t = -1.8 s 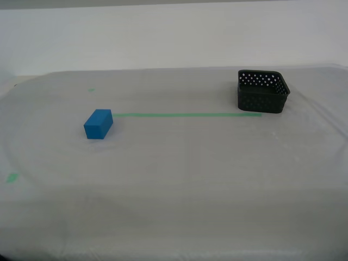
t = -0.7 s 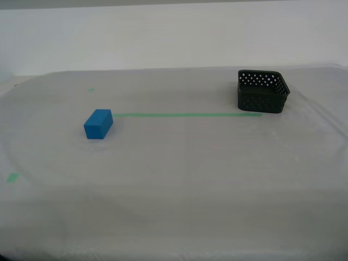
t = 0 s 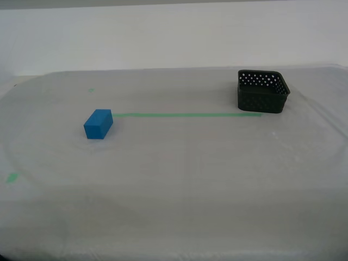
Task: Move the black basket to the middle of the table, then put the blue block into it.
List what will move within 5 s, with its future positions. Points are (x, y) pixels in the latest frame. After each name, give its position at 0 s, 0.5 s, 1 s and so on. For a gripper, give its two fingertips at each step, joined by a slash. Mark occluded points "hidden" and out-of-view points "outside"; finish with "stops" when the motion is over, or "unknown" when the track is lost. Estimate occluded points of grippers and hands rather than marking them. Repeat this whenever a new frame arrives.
right gripper: outside outside outside outside (339, 8)/(342, 8) (330, 16)/(333, 16) (316, 28)/(319, 29) (305, 49)/(307, 49) (290, 53)/(292, 54) (285, 43)/(287, 43) (283, 43)/(291, 45)

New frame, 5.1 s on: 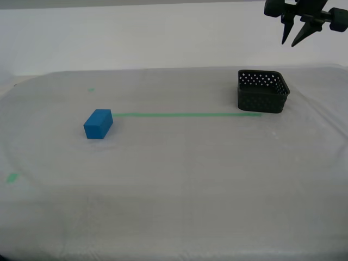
black perforated basket: (263, 91) (263, 91) (263, 91) (263, 91) (263, 91) (263, 91) (263, 91) (263, 91) (263, 91) (262, 91) (255, 81)
right gripper: (282, 44)/(292, 46) (276, 51)/(292, 54) (270, 58)/(293, 63) (268, 70)/(295, 73) (269, 81)/(296, 83) (268, 83)/(293, 85) (270, 86)/(293, 88) (272, 89)/(292, 91) (277, 90)/(286, 91) (279, 89)/(282, 89) (273, 74)/(276, 75)

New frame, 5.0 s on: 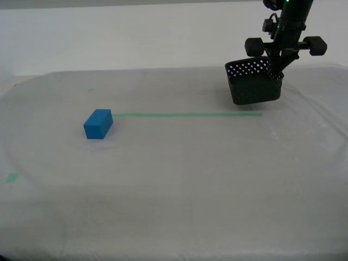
black perforated basket: (254, 80) (222, 77) (193, 76) (185, 78) (185, 96) (186, 108) (187, 112) stops
right gripper: (273, 73)/(276, 74) (243, 70)/(246, 71) (216, 70)/(219, 70) (208, 72)/(211, 72) (208, 90)/(211, 90) (209, 104)/(212, 104) (209, 108)/(212, 109) (204, 104)/(215, 106) (193, 92)/(218, 94) (198, 66)/(227, 68) (242, 26)/(268, 29)

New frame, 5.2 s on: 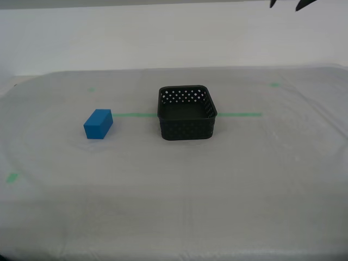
right gripper: (271, 8)/(296, 11) (308, 19)/(331, 20) (321, 38)/(337, 38) (321, 42)/(339, 44) (318, 42)/(343, 44) (316, 42)/(345, 44) (318, 42)/(342, 44) (317, 42)/(343, 44) (315, 42)/(345, 44) (313, 42)/(347, 44) (313, 42)/(347, 44)

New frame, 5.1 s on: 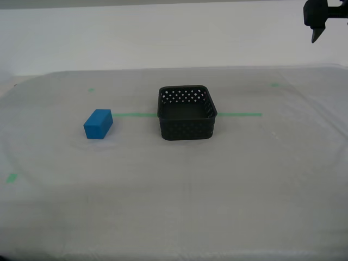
left gripper: outside outside outside (79, 62)/(83, 62) (83, 74)/(86, 74) (83, 78)/(87, 78) (79, 84)/(93, 84) (74, 84)/(104, 83) (77, 87)/(112, 86) (80, 100)/(114, 99) (83, 112)/(116, 109)

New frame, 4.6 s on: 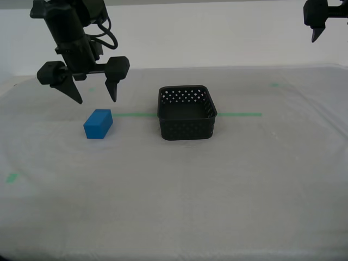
blue block: (98, 124) (98, 124) (98, 124) (98, 124) (98, 124) (98, 124) (98, 124) (101, 124) (102, 125) (103, 124) (114, 107)
left gripper: (81, 103)/(115, 102) (84, 114)/(116, 111) (86, 116)/(118, 114) (88, 118)/(121, 117) (88, 121)/(121, 122) (86, 123)/(120, 125) (87, 123)/(120, 125) (89, 123)/(114, 124) (91, 122)/(110, 124) (93, 122)/(112, 124) (103, 105)/(123, 107)

